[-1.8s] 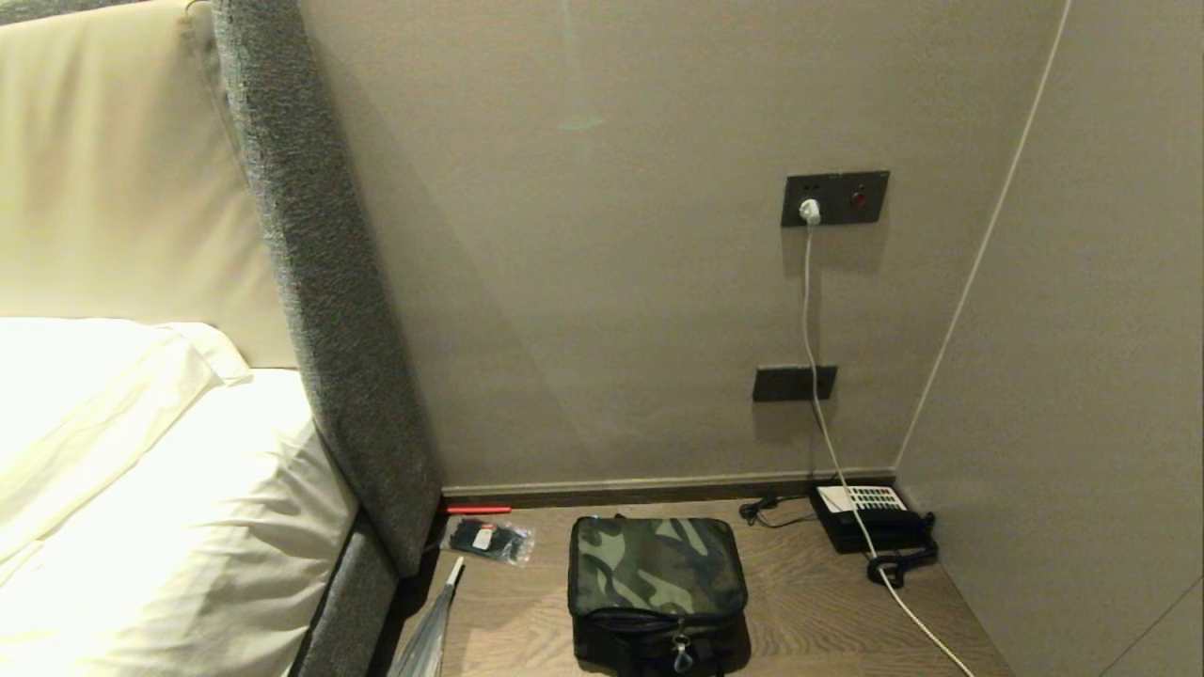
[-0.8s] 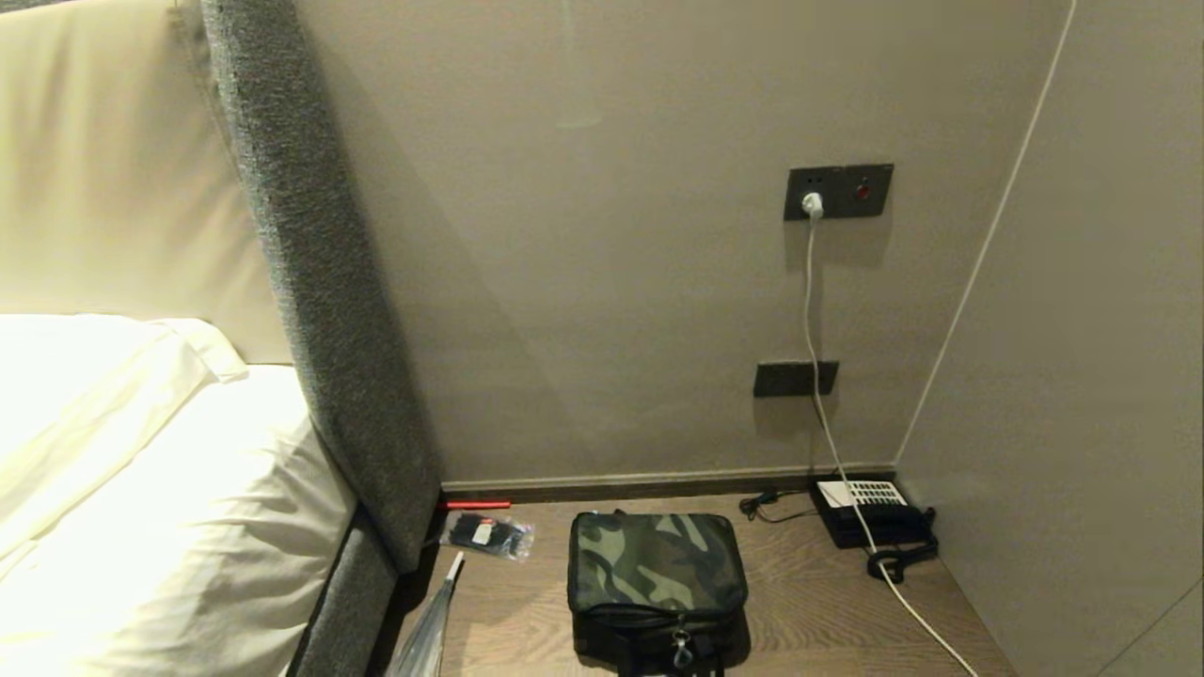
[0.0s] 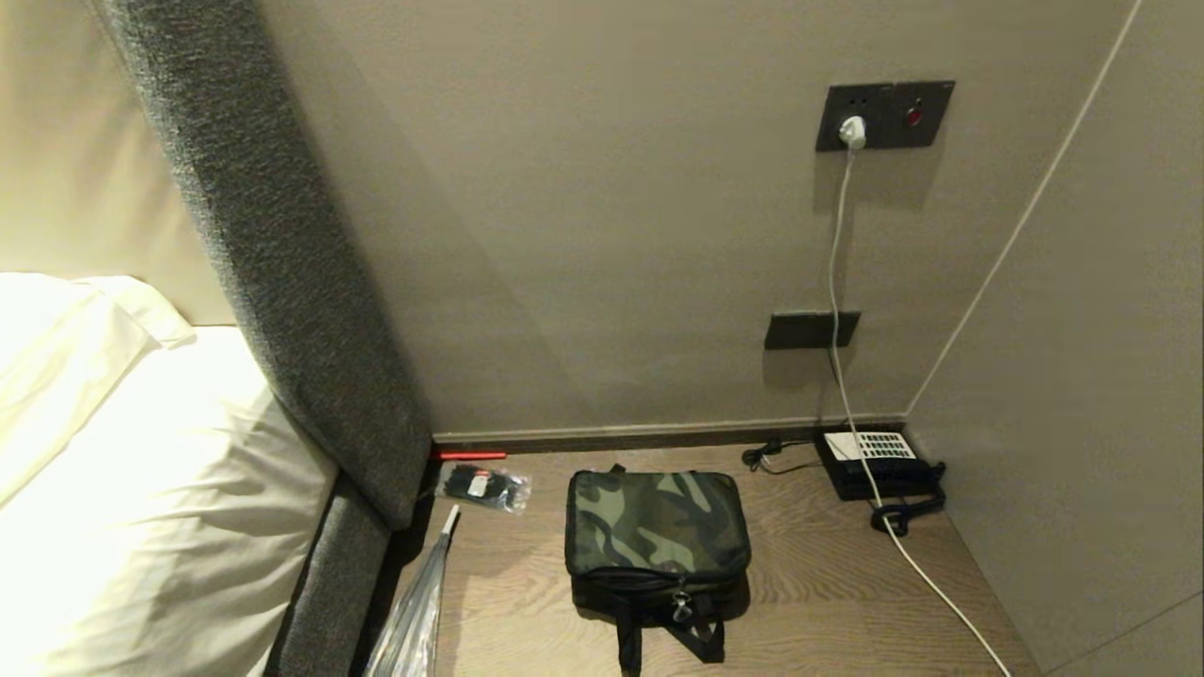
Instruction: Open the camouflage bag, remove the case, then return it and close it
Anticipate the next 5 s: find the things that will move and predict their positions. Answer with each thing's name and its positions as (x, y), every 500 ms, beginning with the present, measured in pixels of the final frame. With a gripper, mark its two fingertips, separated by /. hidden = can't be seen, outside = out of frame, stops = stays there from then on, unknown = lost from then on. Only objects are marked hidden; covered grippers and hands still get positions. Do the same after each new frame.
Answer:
camouflage bag: (657, 549) (658, 523) (659, 497) (661, 471) (663, 446) (667, 423) (670, 400) (672, 389) stops
robot's right gripper: outside outside outside outside outside outside outside outside outside outside (981, 468)/(982, 468)

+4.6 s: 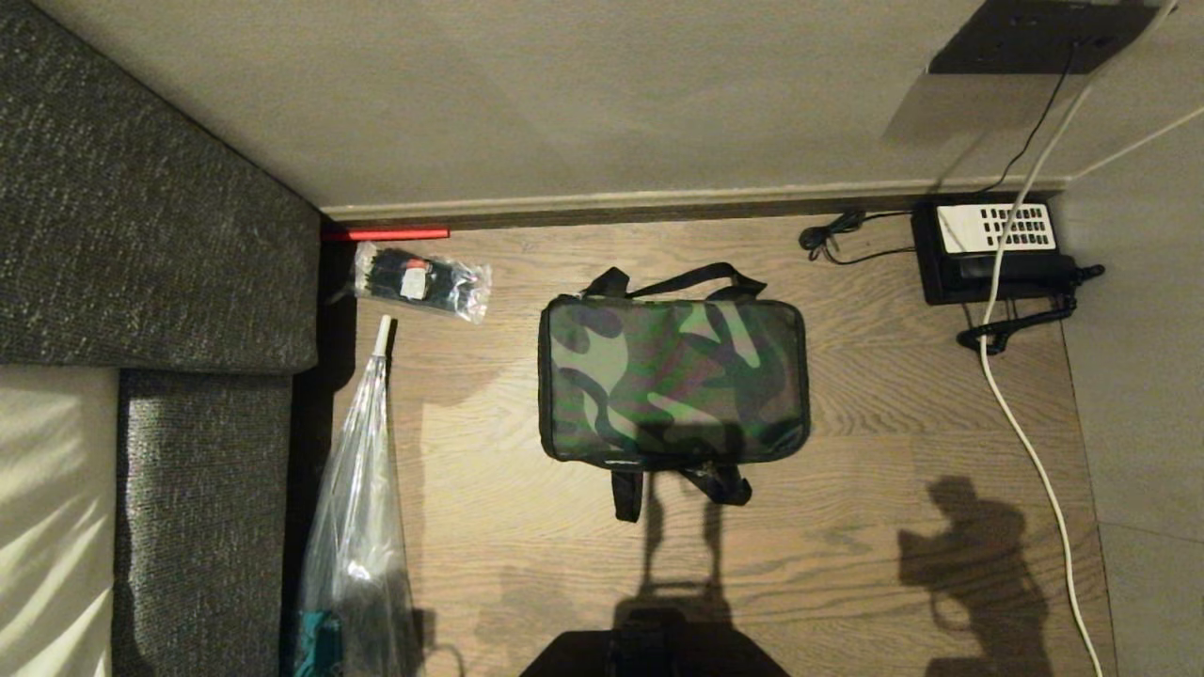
robot's right gripper: outside (915, 463)/(916, 463) (759, 436)/(801, 431) (680, 510)/(743, 482) (657, 486)/(724, 467) (644, 482)/(711, 465) (649, 476)/(706, 462) (684, 470)/(687, 469) (705, 486)/(707, 485) (734, 461)/(736, 461) (776, 472)/(778, 471)

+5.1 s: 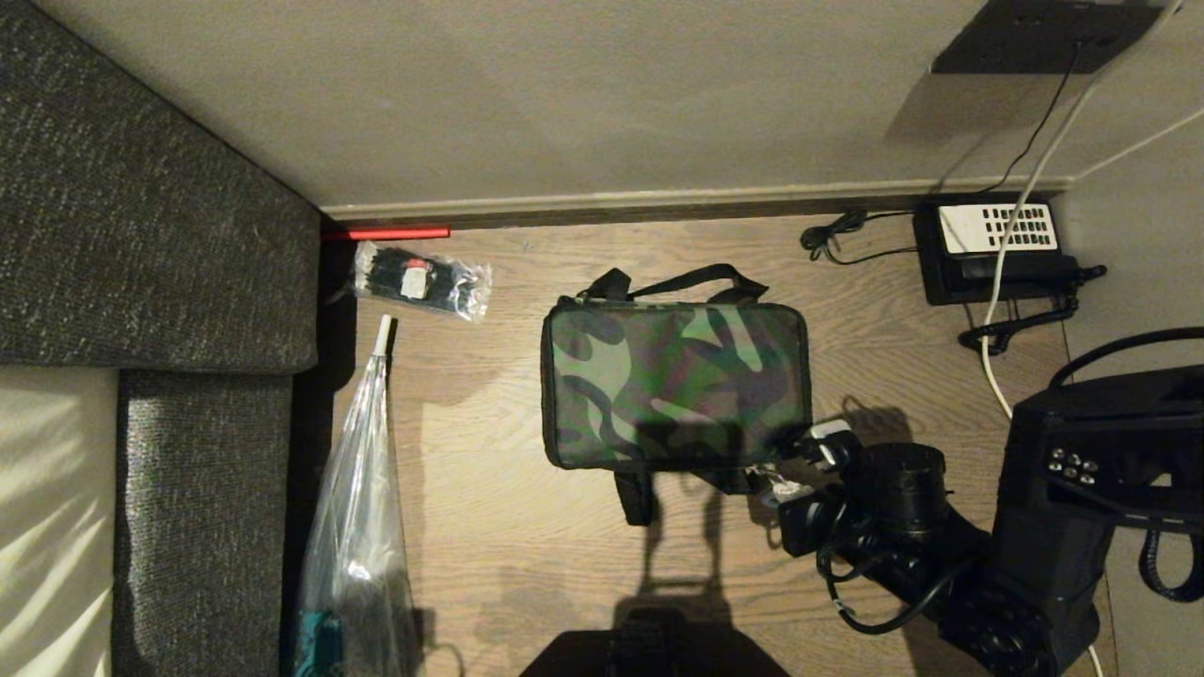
robot's right gripper: (781, 474)/(783, 473) (805, 456)/(807, 456) (828, 442)/(830, 442) (816, 412)/(818, 411) (836, 439)/(838, 438) (848, 423)/(849, 422) (844, 390)/(847, 389) (838, 369)/(840, 368) (835, 349)/(837, 348) (833, 320)/(835, 319) (822, 306)/(824, 305)

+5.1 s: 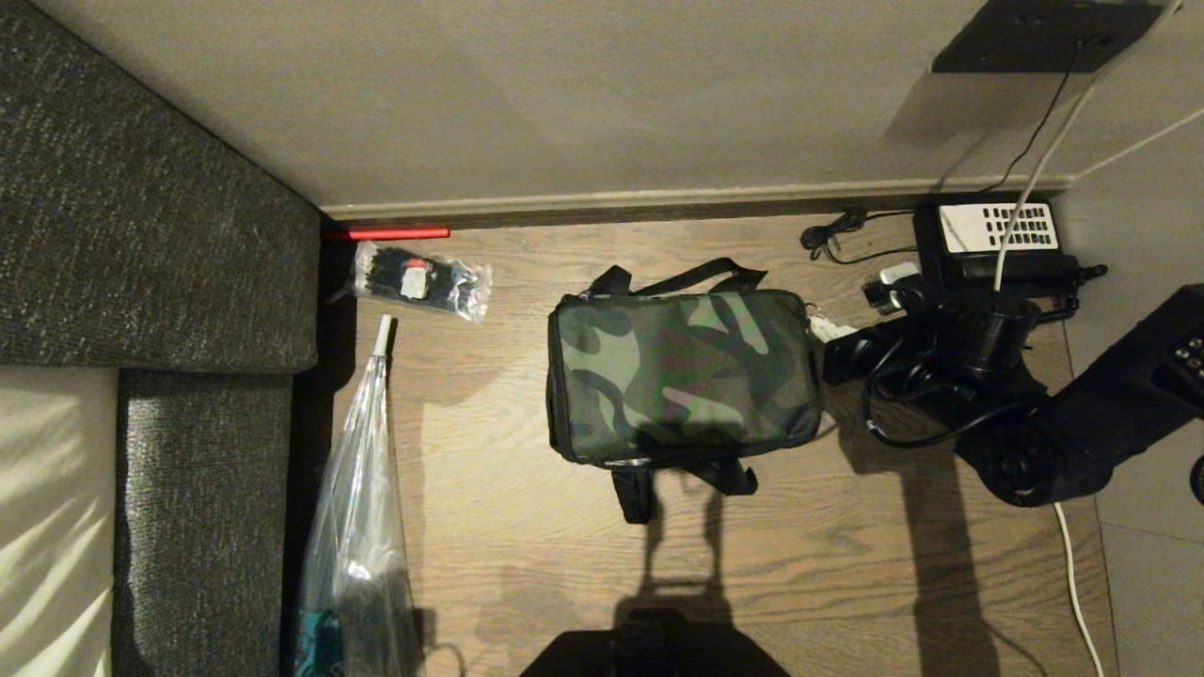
camouflage bag: (685, 378) (685, 378) (685, 378) (685, 378) (681, 380) (677, 382) (675, 381) (674, 380) (672, 372) (679, 342) (683, 327)
robot's right gripper: (819, 305)/(821, 305) (822, 306)/(824, 305) (833, 292)/(835, 292) (828, 278)/(830, 277) (818, 284)/(835, 279) (821, 340)/(863, 327) (781, 370)/(814, 388) (754, 338)/(777, 380) (777, 241)/(785, 313) (794, 147)/(797, 226) (763, 265)/(805, 293)

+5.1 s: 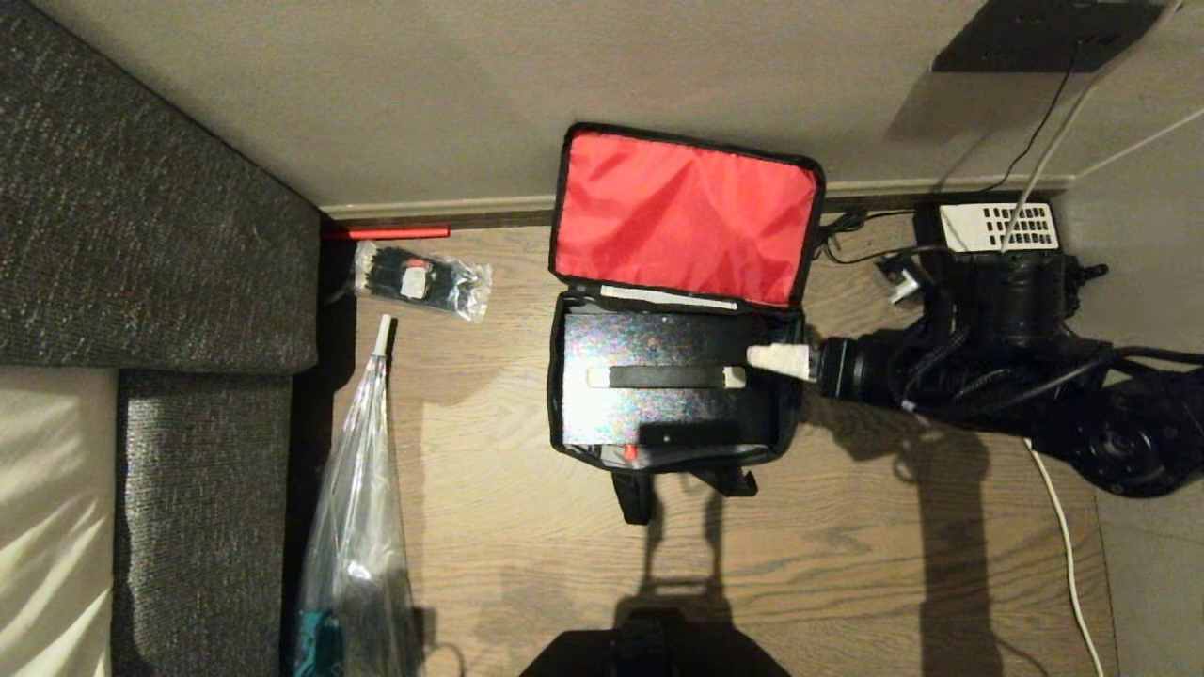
robot's right gripper: (750, 331)/(802, 339) (793, 514)/(868, 464) (829, 513)/(917, 434) (859, 534)/(953, 448) (866, 520)/(965, 436) (867, 523)/(965, 438) (866, 520)/(965, 436) (859, 512)/(955, 425) (772, 434)/(862, 351) (630, 428)/(684, 344) (644, 385)/(658, 305)

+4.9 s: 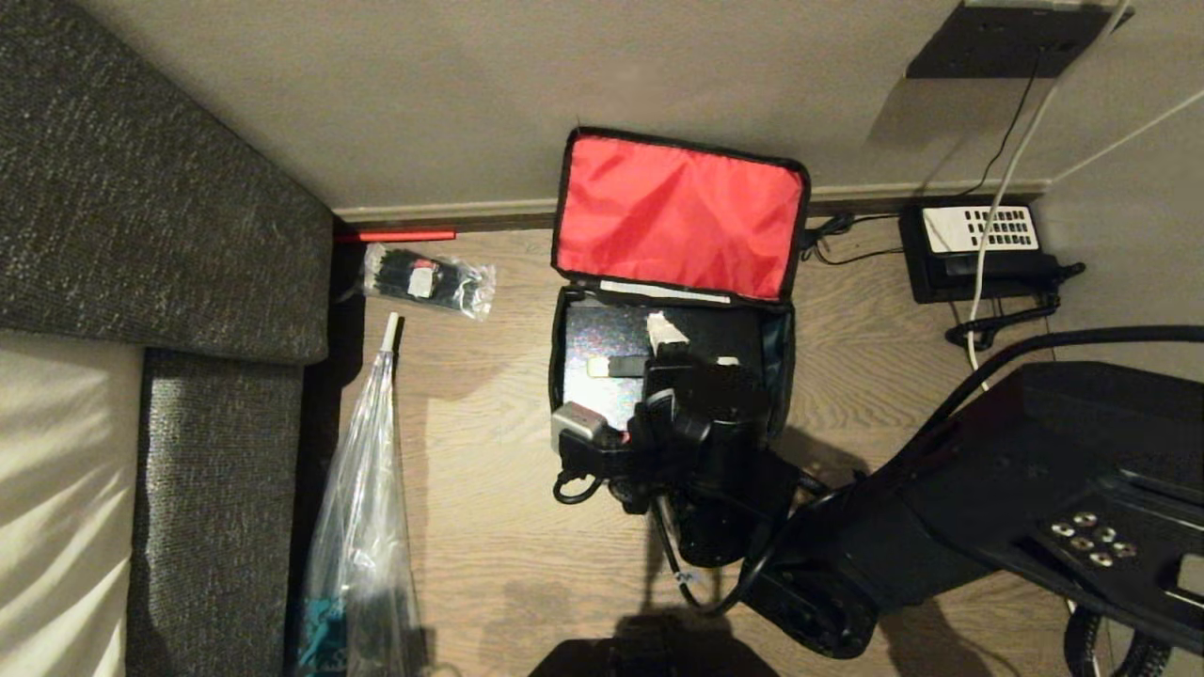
robot's right gripper: (637, 389)/(653, 308) (667, 371)/(665, 297) (681, 389)/(700, 319) (664, 405)/(700, 346) (661, 391)/(690, 330) (666, 370)/(687, 309) (655, 359)/(675, 300) (648, 357)/(667, 302) (655, 368)/(667, 313) (652, 362)/(665, 309) (662, 364)/(670, 310)

